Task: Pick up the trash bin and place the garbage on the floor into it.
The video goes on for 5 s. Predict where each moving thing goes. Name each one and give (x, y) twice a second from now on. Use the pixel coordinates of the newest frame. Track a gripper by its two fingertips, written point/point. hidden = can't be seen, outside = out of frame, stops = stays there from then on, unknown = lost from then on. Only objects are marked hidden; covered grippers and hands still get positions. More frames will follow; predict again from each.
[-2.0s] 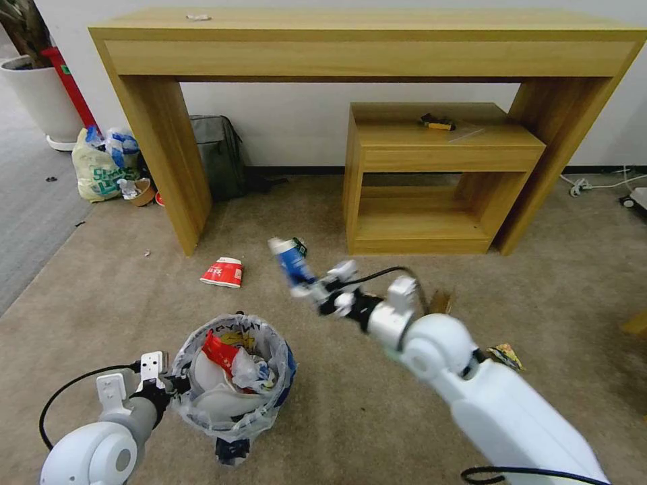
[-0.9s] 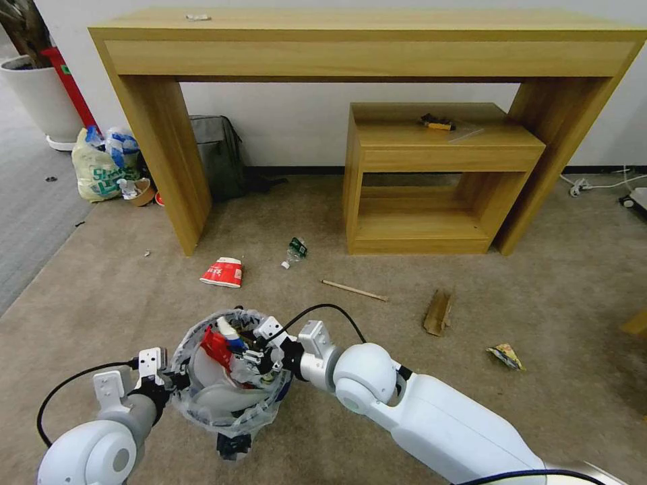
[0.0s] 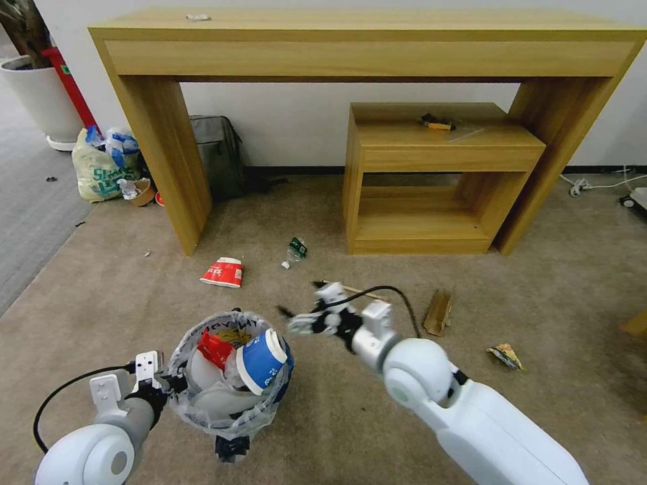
trash bin with plastic liner: (231, 380) (235, 383) (237, 385) (238, 387) (239, 388) (240, 390) (241, 391) (241, 391) (239, 391) (237, 389) (237, 386)
blue paper cup: (263, 361) (266, 365) (268, 368) (269, 371) (270, 371) (271, 374) (272, 376) (272, 376) (270, 376) stops
yellow snack wrapper: (506, 356) (505, 356) (491, 357) (450, 357) (414, 357) (401, 357) (400, 357) (400, 357) (395, 352) (400, 333) (383, 290)
brown cardboard piece: (438, 312) (436, 312) (424, 313) (389, 312) (359, 312) (347, 312) stops
wooden stick: (355, 290) (354, 290) (342, 291) (309, 291) (279, 291) (268, 291) stops
robot's right gripper: (306, 285)/(270, 310) (398, 282)/(360, 294) (430, 293)/(391, 303) (436, 296)/(397, 306) (447, 306)/(407, 315) (472, 344)/(437, 350) (442, 349)/(414, 361) (424, 355)/(399, 365) (407, 357)/(397, 360) (404, 354)/(404, 354) (410, 312)/(410, 312)

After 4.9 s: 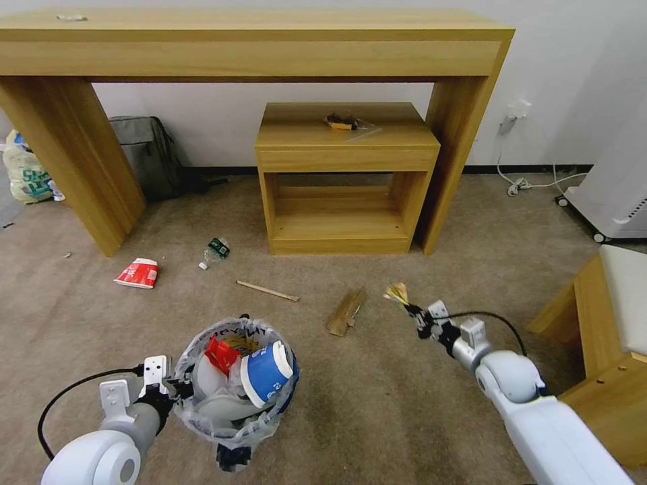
trash bin with plastic liner: (237, 387) (240, 383) (251, 380) (250, 378) (250, 377) (245, 378) (243, 379) stops
blue paper cup: (267, 373) (270, 371) (281, 367) (279, 368) (277, 370) (273, 369) (270, 370) stops
yellow snack wrapper: (398, 295) (319, 271) (253, 318) (253, 326) (254, 334) (250, 337) (248, 339) stops
brown cardboard piece: (347, 312) (347, 312) (347, 312) (347, 312) (347, 312) (347, 312) (347, 312) (347, 321) (348, 336) (348, 343) (348, 343)
wooden stick: (268, 291) (268, 291) (268, 291) (268, 291) (268, 291) (268, 291) (268, 291) (267, 299) (265, 311) stops
robot's left gripper: (193, 370)/(193, 370) (195, 364)/(195, 364) (214, 356)/(214, 356) (211, 356)/(211, 356) (211, 356)/(211, 356) (206, 358)/(206, 358) (201, 360)/(201, 360) stops
robot's right gripper: (411, 327)/(411, 327) (356, 286)/(356, 287) (271, 316)/(271, 316) (270, 327)/(267, 337) (279, 311)/(264, 344) (332, 260)/(300, 286) (419, 287)/(382, 297) (438, 304)/(399, 312) (423, 312)/(386, 319) (388, 327)/(355, 328) (381, 335)/(350, 333)

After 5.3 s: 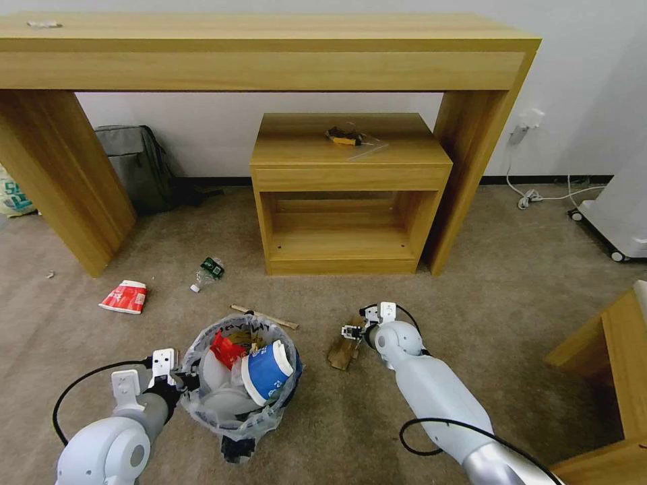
brown cardboard piece: (348, 343) (348, 343) (355, 329) (355, 294) (301, 266) (234, 293) (239, 310) (243, 327) stops
robot's right gripper: (374, 330)/(344, 328) (365, 333)/(352, 332) (361, 331)/(361, 331) (372, 299)/(372, 299) (325, 239)/(325, 239) (238, 298)/(238, 298) (249, 318)/(249, 318) (254, 332)/(252, 334) (278, 297)/(260, 320) (316, 275)/(282, 305) (385, 272)/(346, 283)

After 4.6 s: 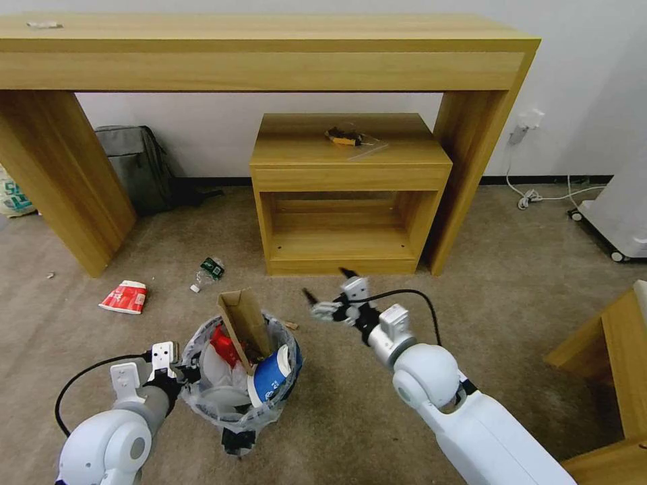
wooden stick: (264, 316) (264, 316) (275, 317) (303, 317) (331, 317) (347, 324) (346, 339) (349, 348) stops
robot's right gripper: (328, 272)/(292, 298) (394, 278)/(354, 287) (404, 289)/(364, 297) (400, 292)/(359, 301) (397, 293)/(356, 303) (393, 297)/(353, 306) (389, 302)/(349, 311) (402, 299)/(370, 313) (396, 327)/(376, 349) (366, 330)/(351, 352) (355, 335)/(339, 354)

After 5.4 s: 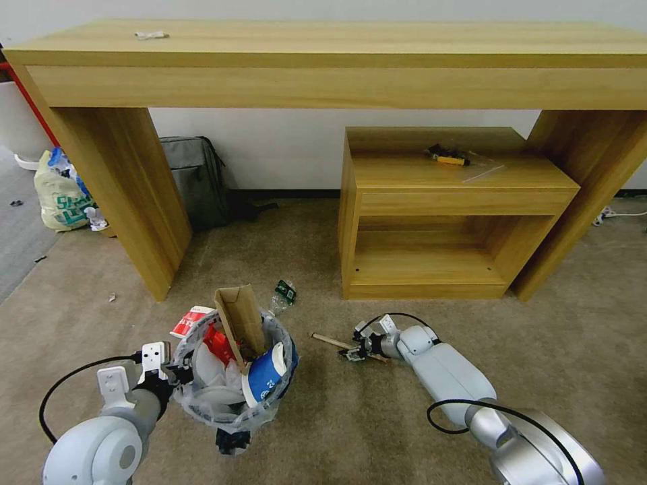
brown cardboard piece: (242, 326) (242, 326) (243, 326) (245, 326) (246, 326) (252, 329) (255, 330) (255, 328) (254, 325) (248, 325) (242, 325)
wooden stick: (349, 348) (350, 347) (345, 331) (330, 293) (315, 255) (261, 253) (230, 295) (234, 319) (238, 338) (233, 346) (229, 346)
robot's left gripper: (193, 354)/(193, 354) (192, 353)/(193, 353) (194, 353)/(194, 353) (194, 351)/(195, 351) (197, 351)/(197, 351) (204, 352)/(204, 352) (209, 352)/(209, 352) (207, 350)/(208, 350) (203, 349)/(203, 349) (199, 349)/(200, 349) (193, 350)/(193, 350)
robot's right gripper: (356, 339)/(342, 352) (357, 340)/(345, 350) (354, 346)/(350, 349) (352, 335)/(351, 335) (325, 270)/(325, 270) (269, 247)/(269, 247) (223, 300)/(223, 300) (234, 325)/(234, 325) (247, 320)/(236, 333) (254, 308)/(224, 341) (278, 283)/(241, 312)

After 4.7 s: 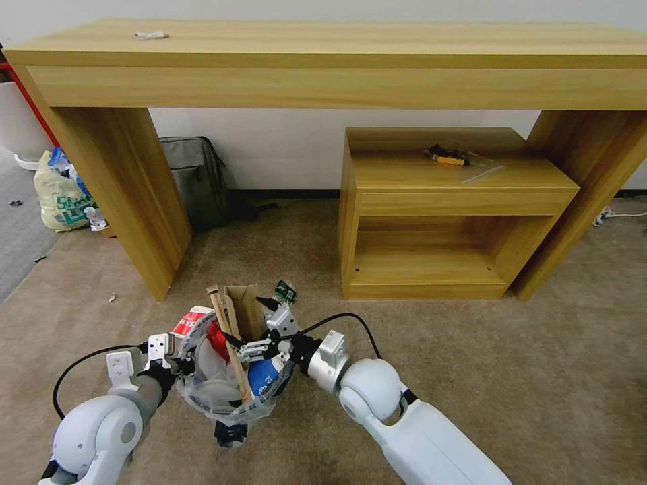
robot's right gripper: (259, 300)/(224, 334) (300, 273)/(262, 295) (389, 281)/(351, 289) (401, 287)/(363, 292) (403, 292)/(366, 298) (407, 297)/(369, 302) (405, 299)/(367, 305) (408, 315)/(373, 317) (390, 326)/(358, 326) (383, 303)/(353, 303) (372, 314)/(341, 315)

